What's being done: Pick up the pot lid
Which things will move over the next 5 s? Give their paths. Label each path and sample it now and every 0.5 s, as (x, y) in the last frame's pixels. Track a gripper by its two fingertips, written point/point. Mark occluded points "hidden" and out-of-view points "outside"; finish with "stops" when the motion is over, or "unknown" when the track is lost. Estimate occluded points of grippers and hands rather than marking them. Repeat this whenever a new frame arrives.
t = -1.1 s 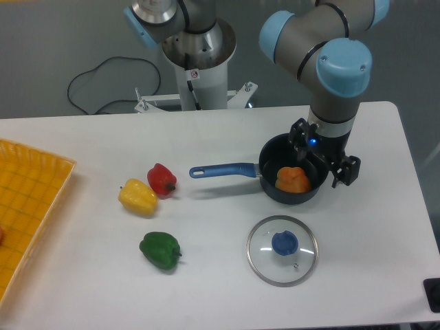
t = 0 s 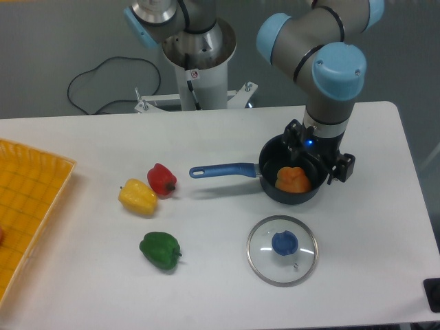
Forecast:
gripper: (330, 180)/(296, 158) (318, 184)/(280, 167) (319, 218)/(277, 218) (320, 225)/(279, 231) (315, 231)/(277, 242) (308, 238)/(271, 249) (300, 237)/(263, 248) (300, 237)/(264, 247) (305, 237)/(269, 246) stops

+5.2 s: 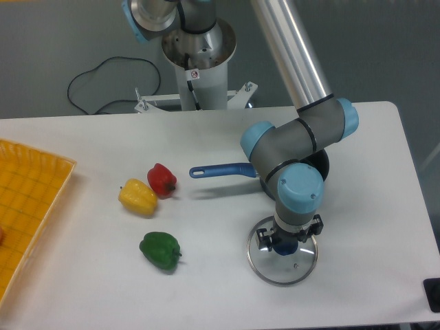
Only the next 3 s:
glass pot lid with blue knob: (283, 250) (283, 250) (282, 249) (280, 243) (273, 229) (267, 215) (265, 207)
gripper: (302, 240)/(269, 249) (296, 243)/(273, 249) (293, 244)/(274, 249) (292, 236)/(272, 240) (285, 218)/(268, 218) (274, 208)/(258, 205) (274, 200)/(258, 194)

